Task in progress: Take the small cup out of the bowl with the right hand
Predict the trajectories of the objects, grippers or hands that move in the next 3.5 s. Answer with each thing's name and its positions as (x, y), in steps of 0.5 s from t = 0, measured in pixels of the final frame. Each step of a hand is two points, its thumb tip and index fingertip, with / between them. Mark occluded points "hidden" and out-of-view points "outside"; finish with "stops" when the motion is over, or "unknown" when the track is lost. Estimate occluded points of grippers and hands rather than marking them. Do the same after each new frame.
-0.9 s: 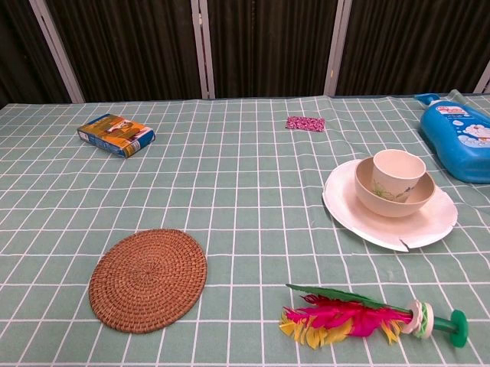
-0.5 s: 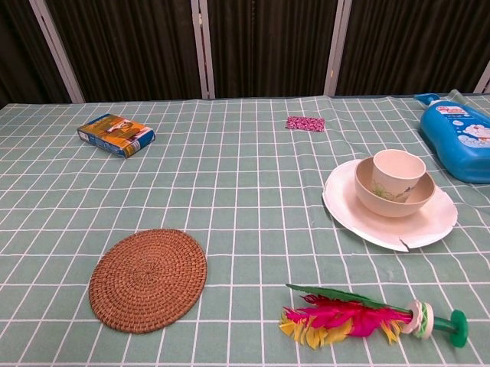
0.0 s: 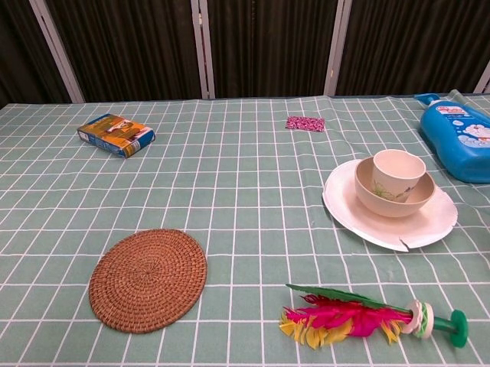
small white cup with plant print: (397, 177) (397, 177) (396, 176) (397, 166) (413, 137) (475, 124) hidden hidden
right robot hand: outside (446, 189)/(434, 152) (422, 185)/(419, 166) (408, 177)/(410, 170) (414, 153)/(416, 146) outside outside outside

